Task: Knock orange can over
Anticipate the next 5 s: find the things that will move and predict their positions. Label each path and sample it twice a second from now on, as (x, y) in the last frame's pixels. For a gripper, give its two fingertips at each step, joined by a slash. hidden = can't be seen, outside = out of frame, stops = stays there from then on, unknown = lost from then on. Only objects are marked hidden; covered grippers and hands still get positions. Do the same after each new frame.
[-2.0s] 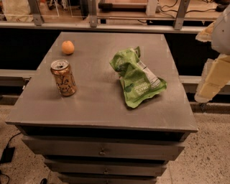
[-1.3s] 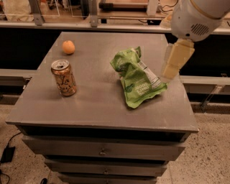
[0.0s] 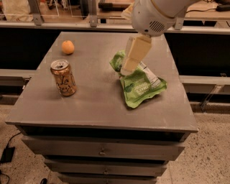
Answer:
robot gripper: (125, 73)/(123, 15) (112, 73)/(114, 14) (99, 74)/(106, 12) (86, 77)/(99, 18) (71, 81)/(93, 36) (65, 84)/(89, 43) (59, 88)/(85, 49) (53, 92)/(81, 54) (50, 96)/(79, 58) (48, 99)/(78, 62) (46, 102)/(77, 65)

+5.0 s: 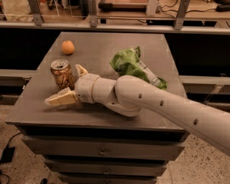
orange LaCroix can: (64, 78) (62, 78) (61, 79) (44, 71) (20, 52) (22, 50) (28, 45) (44, 38) (59, 38) (59, 43) (59, 49)
robot gripper: (46, 102)/(77, 65) (48, 96)/(72, 68) (50, 89)/(67, 71) (37, 86)/(54, 64) (19, 73)/(34, 47) (19, 71)/(34, 45) (27, 66)/(40, 40) (45, 57)/(54, 34) (61, 55)/(68, 33) (63, 59)/(68, 37) (65, 63)/(68, 42)

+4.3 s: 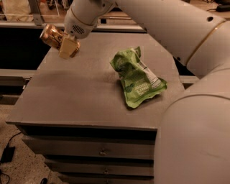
orange LaCroix can: (60, 41) (59, 47) (58, 54) (59, 63) (63, 69) (65, 72) (71, 73) (75, 74) (74, 74) (74, 76) (74, 77)
robot gripper: (63, 57)/(69, 35) (64, 61)/(68, 41) (66, 67)/(66, 47) (69, 74)/(67, 54) (73, 80)/(70, 60) (76, 84)/(72, 63) (81, 85)/(77, 65) (84, 85)/(81, 65) (85, 87)/(80, 62) (87, 91)/(79, 56) (88, 86)/(73, 42)

